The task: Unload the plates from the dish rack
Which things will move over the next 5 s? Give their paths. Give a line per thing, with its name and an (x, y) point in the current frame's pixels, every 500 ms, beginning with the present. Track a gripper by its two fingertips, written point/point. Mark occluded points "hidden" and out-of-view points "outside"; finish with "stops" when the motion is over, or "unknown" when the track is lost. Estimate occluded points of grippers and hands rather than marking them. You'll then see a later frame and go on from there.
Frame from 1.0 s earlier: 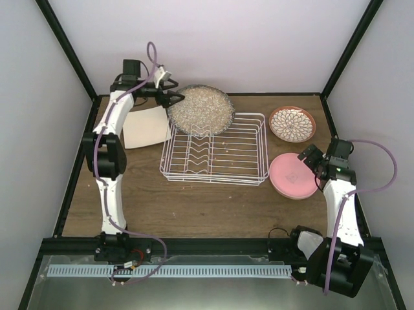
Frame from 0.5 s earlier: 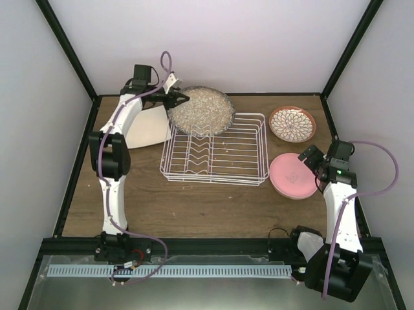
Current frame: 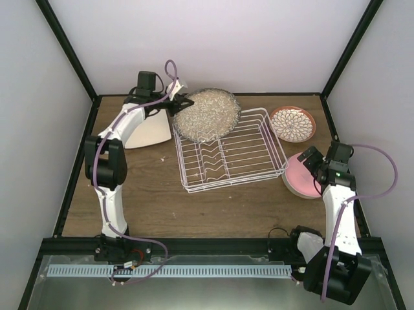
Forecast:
large speckled plate: (207, 115) (205, 112) (197, 96) (170, 74) (132, 122) (137, 161) (137, 178) (139, 179) (140, 181) (140, 184) (140, 185)
robot's left gripper: (192, 100)/(193, 101) (189, 97)/(189, 99) (182, 80)/(183, 81) (135, 67)/(136, 67) (103, 130)/(104, 129) (113, 168)/(114, 166) (115, 184)/(116, 183) (117, 183)/(118, 181) (116, 190)/(119, 186) (115, 195)/(120, 188) (115, 198)/(121, 189)
robot's right gripper: (304, 154)/(320, 172) (304, 154)/(320, 172) (302, 155)/(318, 174) (301, 153)/(317, 171) (299, 148)/(315, 165) (302, 141)/(319, 158) stops

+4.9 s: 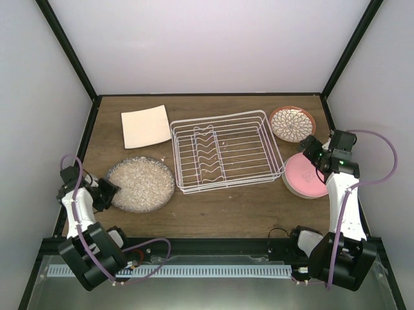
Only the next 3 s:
robot's left gripper: (115, 197)/(121, 189) (115, 201)/(121, 191) (114, 204)/(121, 192) (112, 206)/(121, 193) (106, 201)/(119, 181) (89, 174)/(105, 157) (110, 153)/(127, 143)

